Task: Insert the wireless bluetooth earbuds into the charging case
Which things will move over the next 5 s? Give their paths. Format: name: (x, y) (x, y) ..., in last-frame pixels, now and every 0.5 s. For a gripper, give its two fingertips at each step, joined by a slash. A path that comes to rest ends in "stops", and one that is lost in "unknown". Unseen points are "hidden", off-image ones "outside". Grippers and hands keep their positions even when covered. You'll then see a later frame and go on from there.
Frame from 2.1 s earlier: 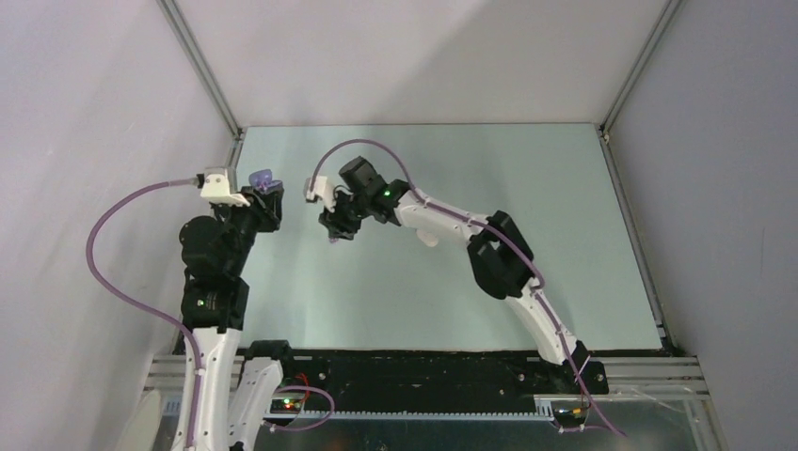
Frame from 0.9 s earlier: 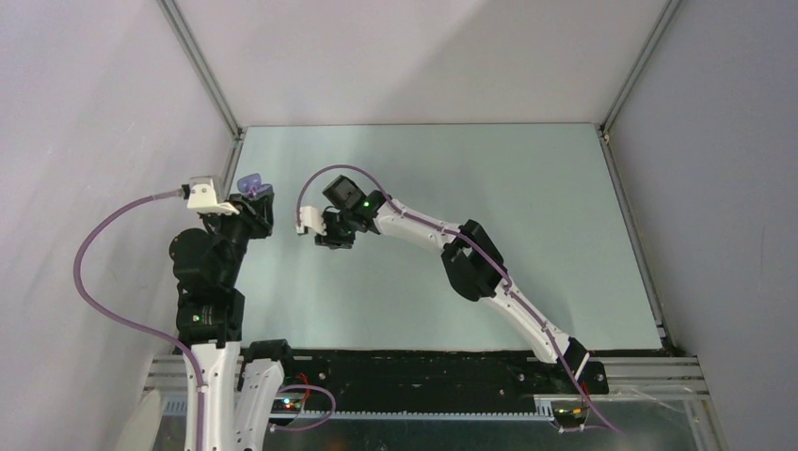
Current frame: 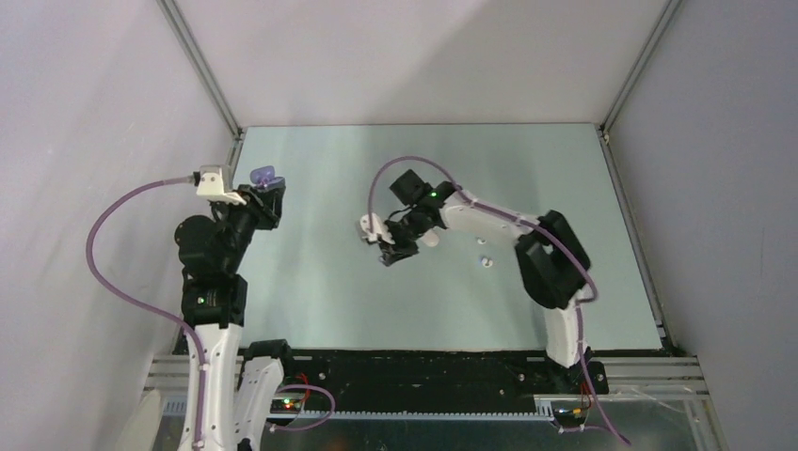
purple charging case: (266, 178) (288, 178) (293, 183) (297, 190) (298, 193) (299, 192) (299, 193) (333, 199) (369, 204) stops
purple earbud: (384, 259) (443, 328) (444, 329) (444, 329) (444, 329) (446, 332) (446, 333) hidden hidden hidden hidden
robot's left gripper: (272, 183)/(281, 183) (292, 184)/(301, 185) (298, 185)/(307, 186) (300, 196)/(309, 197) (302, 200)/(310, 201) (303, 198)/(311, 199) (303, 199)/(312, 200) (322, 198)/(329, 199) (375, 214)/(380, 219) (379, 211)/(382, 218) (377, 206)/(381, 215)
robot's right gripper: (385, 264)/(384, 262) (445, 293)/(432, 282) (447, 286)/(444, 279) (441, 304)/(443, 299) (441, 326)/(444, 322) (444, 332)/(447, 326) (448, 328)/(448, 328) (436, 255)/(436, 255) (428, 159)/(428, 159) (398, 184)/(398, 184) (385, 192)/(385, 192)

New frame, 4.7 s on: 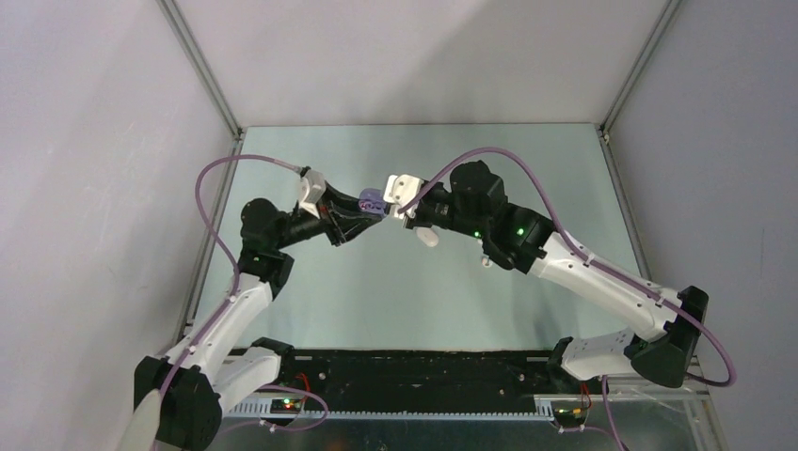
robot's right gripper: (390, 193)/(390, 193) (384, 194)/(384, 194) (384, 193)/(384, 193) (382, 191)/(382, 191) (379, 191)/(379, 191) (381, 194)/(382, 185) (387, 210)/(393, 179) (398, 178)/(418, 151) (384, 198)/(398, 182) stops

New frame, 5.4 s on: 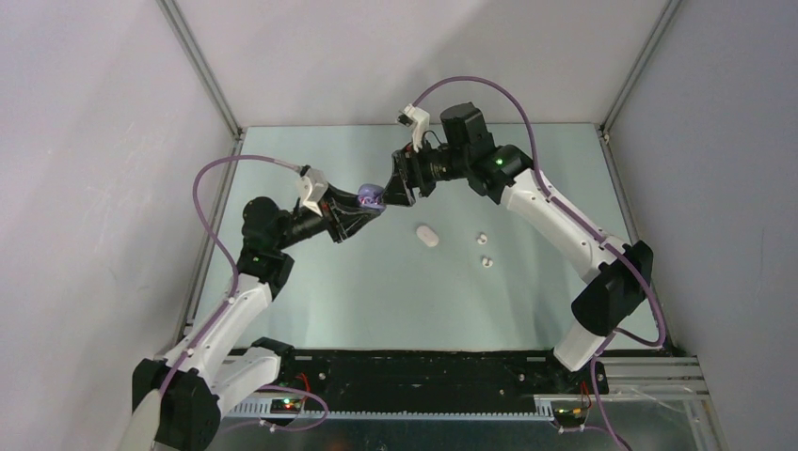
purple charging case: (370, 197) (374, 196) (377, 193) (372, 186) (367, 201) (351, 224) (343, 231) stops
white charging case: (428, 235) (428, 235) (428, 235) (428, 235) (428, 235) (428, 235) (428, 235) (428, 235) (428, 235) (423, 228) (409, 203)
robot's left gripper: (375, 202)/(379, 210) (377, 201)/(381, 209) (380, 196)/(384, 204) (376, 186)/(381, 190) (369, 218)/(375, 216) (351, 228)/(359, 224) (308, 225)/(333, 210) (297, 212)/(323, 198) (298, 211)/(323, 196) (309, 208)/(329, 195) (358, 188)/(371, 185)
robot's right gripper: (379, 201)/(393, 187) (389, 202)/(397, 178) (379, 220)/(377, 185) (383, 219)/(390, 180) (427, 209)/(443, 191) (432, 222)/(448, 210) (427, 234)/(442, 219) (425, 240)/(440, 225) (424, 244)/(434, 232) (427, 246)/(435, 236) (415, 211)/(422, 198)

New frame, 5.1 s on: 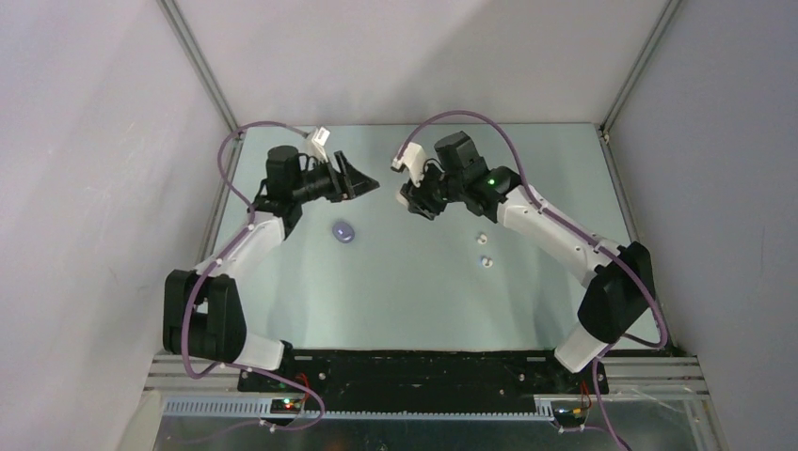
white charging case: (407, 199) hidden hidden hidden (391, 199) (390, 200) (388, 201) (386, 205) (385, 201) stops
robot's left gripper: (366, 185)/(378, 183) (388, 183)/(396, 186) (392, 190)/(396, 192) (395, 189)/(397, 192) (388, 196)/(389, 202) (388, 197)/(389, 203) (387, 198)/(389, 206) (387, 204)/(389, 213) (388, 204)/(389, 210) (389, 196)/(390, 203) (388, 197)/(390, 208)
robot's right gripper: (410, 208)/(417, 195) (400, 208)/(407, 194) (398, 202)/(405, 188) (398, 209)/(411, 181) (403, 207)/(407, 183) (396, 214)/(399, 197) (398, 203)/(398, 201) (398, 208)/(398, 203) (395, 203)/(395, 198) (395, 203)/(395, 196) (396, 196)/(397, 190)

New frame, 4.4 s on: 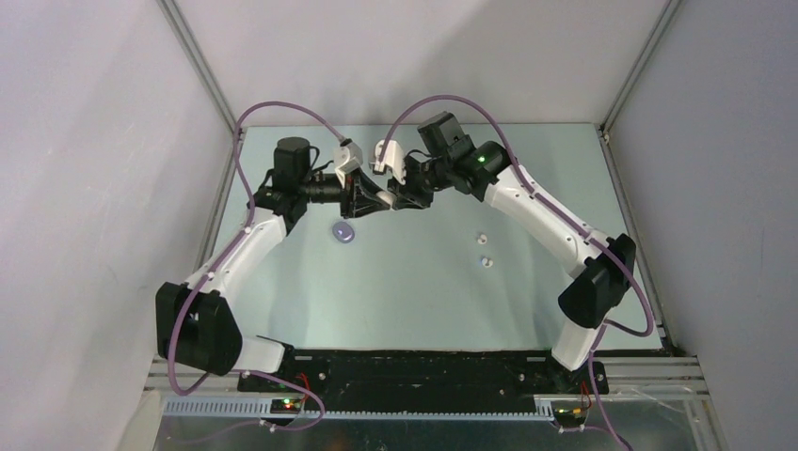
white charging case: (387, 198) (385, 196) (387, 192) (387, 193) (387, 193) (387, 191) (390, 190) (392, 187) (384, 178) (377, 177) (375, 181)
robot's left gripper: (389, 196)/(390, 205) (388, 197)/(390, 208) (390, 191)/(392, 201) (390, 194)/(392, 202) (390, 196)/(391, 202) (390, 194)/(392, 200) (390, 195)/(392, 201) (390, 193)/(391, 199) (383, 185)/(385, 191) (377, 185)/(380, 190) (375, 190)/(379, 195)
robot's right gripper: (395, 204)/(395, 197) (396, 196)/(397, 190) (395, 197)/(396, 191) (396, 198)/(397, 191) (397, 198)/(397, 191) (398, 195)/(401, 182) (401, 183)/(407, 172) (405, 176)/(411, 164) (479, 226)/(481, 222) (483, 265)/(483, 263) (485, 264)/(485, 262)

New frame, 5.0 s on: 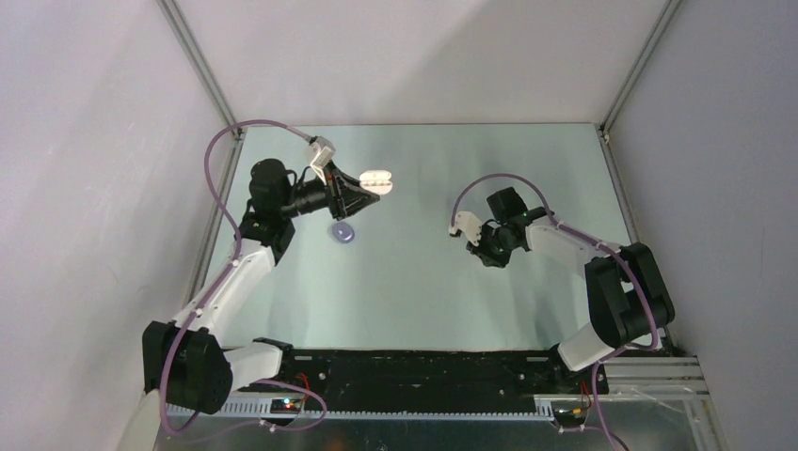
white charging case: (375, 182) (374, 181) (374, 182) (375, 183) (375, 184) (385, 194) (389, 209) stops
white earbud: hidden hidden hidden hidden hidden (430, 209) (407, 214) (398, 215) stops
robot's left gripper: (375, 190)/(378, 195) (375, 189)/(378, 194) (374, 189)/(378, 194) (374, 191)/(378, 196) (375, 192)/(378, 196) (384, 199)/(385, 205) (389, 214)/(390, 222) stops
robot's right gripper: (485, 264)/(485, 262) (484, 268)/(485, 264) (484, 268)/(486, 263) (487, 255)/(488, 252) (487, 246)/(487, 246) (441, 209)/(441, 209) (407, 217)/(407, 217) (400, 212)/(400, 212) (401, 214)/(401, 214) (401, 212)/(401, 212) (413, 212)/(414, 200)

